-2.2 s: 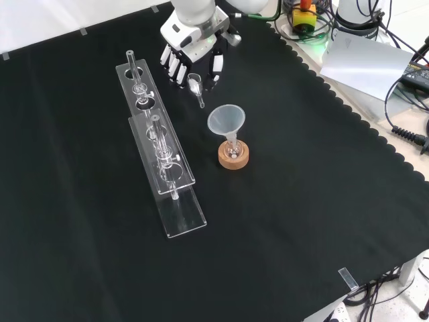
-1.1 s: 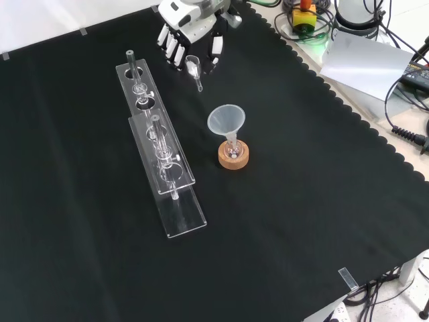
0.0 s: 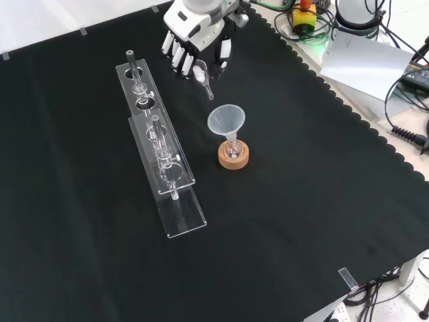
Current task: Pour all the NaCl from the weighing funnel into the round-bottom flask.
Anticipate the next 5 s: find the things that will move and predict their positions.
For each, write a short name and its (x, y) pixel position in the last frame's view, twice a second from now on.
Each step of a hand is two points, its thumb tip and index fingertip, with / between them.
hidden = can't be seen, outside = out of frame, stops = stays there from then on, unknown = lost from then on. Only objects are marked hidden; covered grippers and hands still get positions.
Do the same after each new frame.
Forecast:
glass weighing funnel: (202, 76) (206, 83) (209, 84) (211, 85) (213, 88) (215, 89) stops
five-fingered robot hand: (214, 77)/(190, 76) (217, 82)/(194, 85) (219, 82)/(195, 86) (221, 83)/(198, 88) (223, 84)/(201, 91) (224, 85)/(202, 93) stops

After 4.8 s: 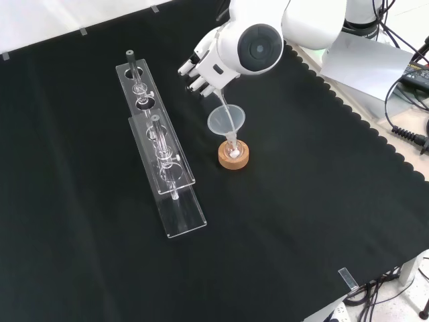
glass weighing funnel: (218, 91) (218, 91) (219, 91) (220, 92) (220, 93) (222, 95) (222, 96) (221, 96) (223, 96) (225, 98) (224, 95)
five-fingered robot hand: (226, 85)/(204, 93) (226, 85)/(205, 93) (227, 85)/(206, 95) (228, 86)/(207, 96) (228, 86)/(207, 97) (230, 87)/(210, 99) stops

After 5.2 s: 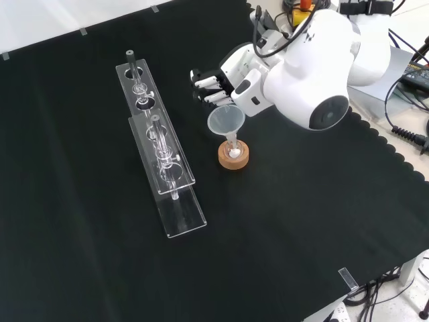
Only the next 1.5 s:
glass weighing funnel: (223, 93) (222, 90) (220, 87) (219, 85)
five-fingered robot hand: (231, 85)/(211, 98) (230, 83)/(209, 95) (229, 80)/(208, 91) (227, 78)/(206, 88)

